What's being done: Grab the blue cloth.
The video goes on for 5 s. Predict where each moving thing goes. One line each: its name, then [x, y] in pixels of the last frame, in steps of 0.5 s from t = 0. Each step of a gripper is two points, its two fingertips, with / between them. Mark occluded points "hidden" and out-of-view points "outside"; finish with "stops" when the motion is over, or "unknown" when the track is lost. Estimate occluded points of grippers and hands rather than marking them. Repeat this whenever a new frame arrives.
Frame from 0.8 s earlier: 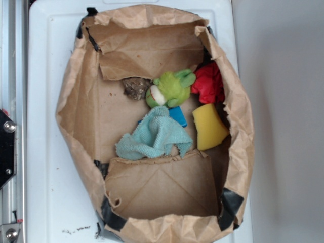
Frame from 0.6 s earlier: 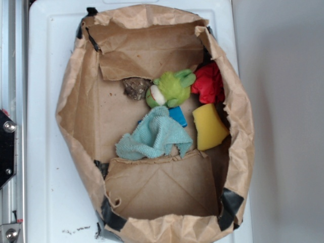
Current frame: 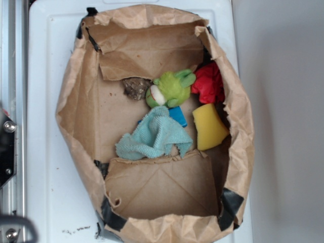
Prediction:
light blue cloth: [154, 136] [154, 136] [154, 136] [154, 136] [154, 136] [154, 136] [156, 137] [162, 139] [169, 141] [171, 140] [171, 134]
black robot gripper: outside [110, 91]/[104, 185] [149, 93]/[141, 180] [167, 95]/[160, 178] [158, 96]/[151, 176] [147, 99]/[142, 175] [148, 111]/[144, 180] [160, 125]/[156, 181] [168, 138]/[164, 169] [168, 143]/[165, 158] [174, 134]/[172, 150]

